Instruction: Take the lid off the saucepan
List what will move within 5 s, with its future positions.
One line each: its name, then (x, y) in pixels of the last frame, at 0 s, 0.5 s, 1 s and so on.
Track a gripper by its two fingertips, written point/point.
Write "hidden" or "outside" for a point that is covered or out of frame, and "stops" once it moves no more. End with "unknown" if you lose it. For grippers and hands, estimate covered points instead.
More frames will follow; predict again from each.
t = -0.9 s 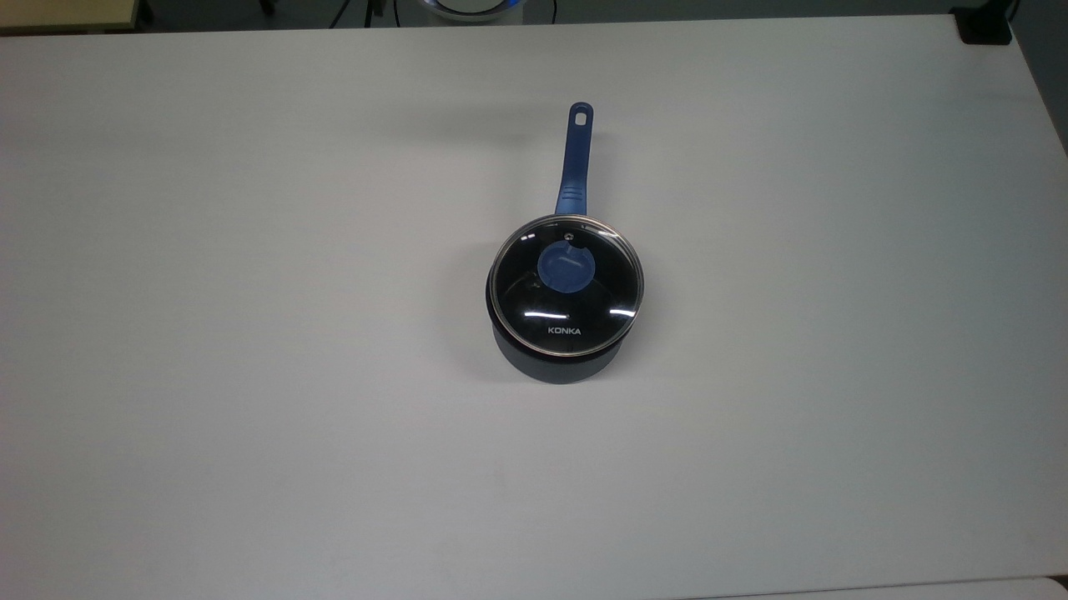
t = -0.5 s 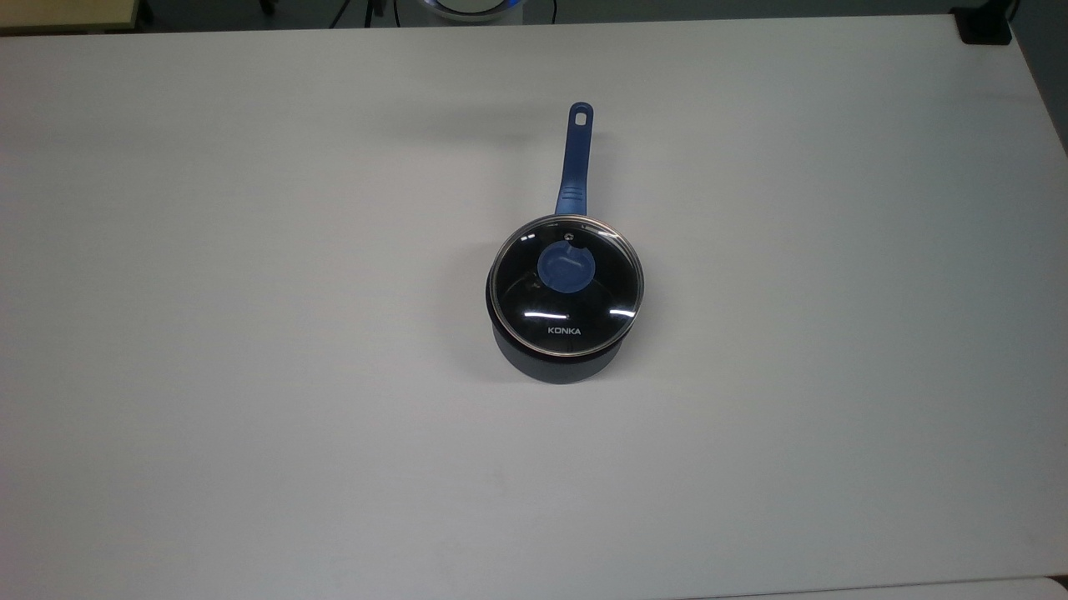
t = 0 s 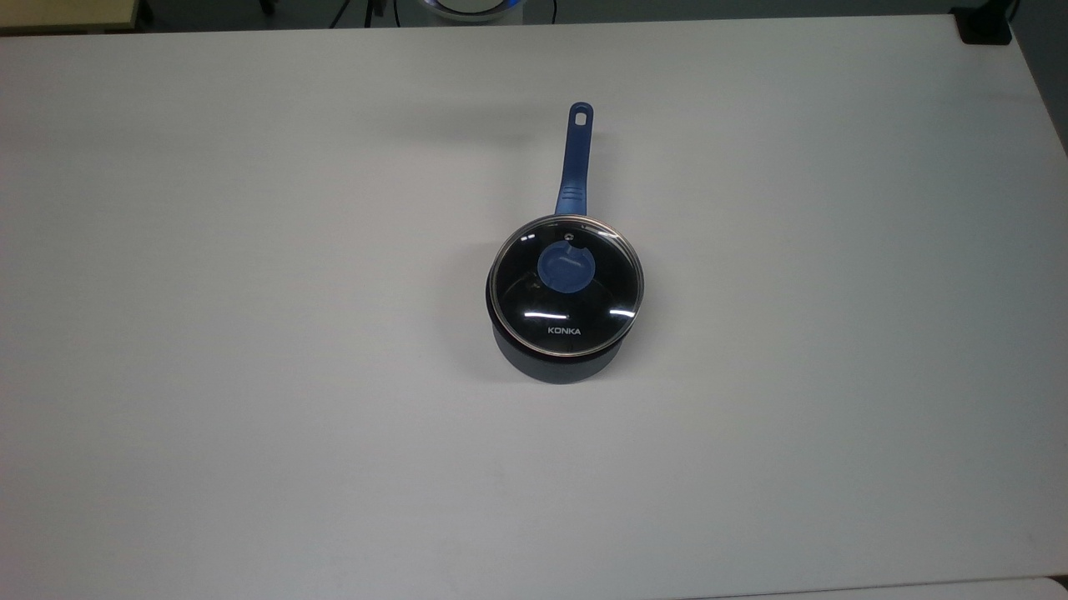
glass lid with blue knob: (566, 285) (566, 285) (566, 285) (566, 285) (566, 285) (587, 290) (558, 254) (430, 178) (337, 174) (334, 198) (334, 198)
robot gripper: outside (305, 53)/(406, 72) (434, 159)/(522, 189) (521, 241)/(602, 279) (527, 263)/(607, 301) (549, 267)/(613, 298) (520, 231)/(586, 254) (392, 160)/(455, 179) (298, 160)/(355, 177) (300, 157)/(361, 174) (314, 56)/(402, 77)

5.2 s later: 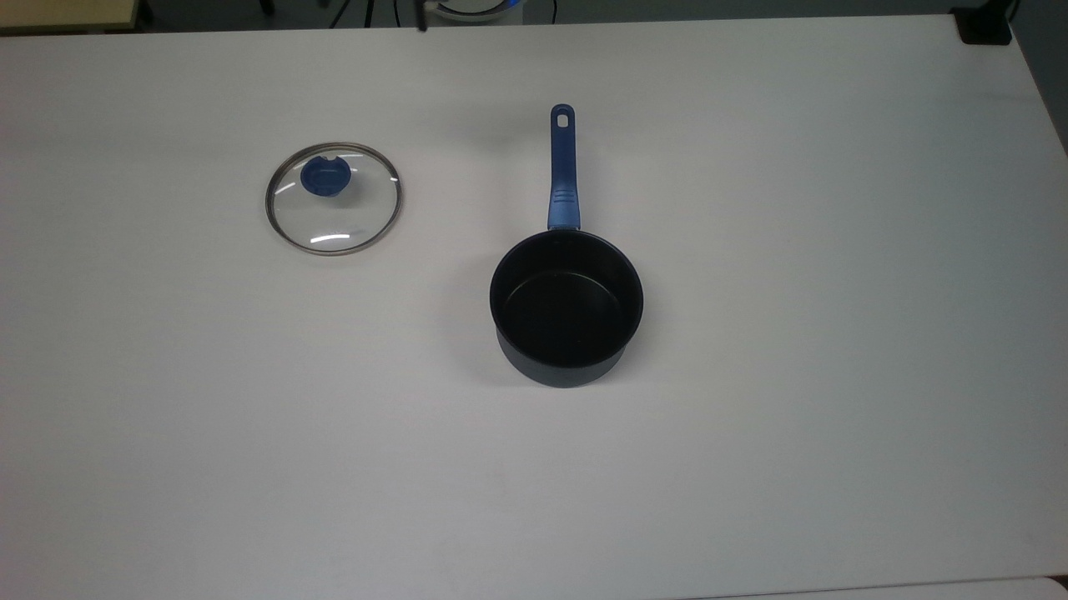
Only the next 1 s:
robot gripper: (320, 7)/(422, 30) (306, 26)/(411, 41) (280, 25)/(386, 40)

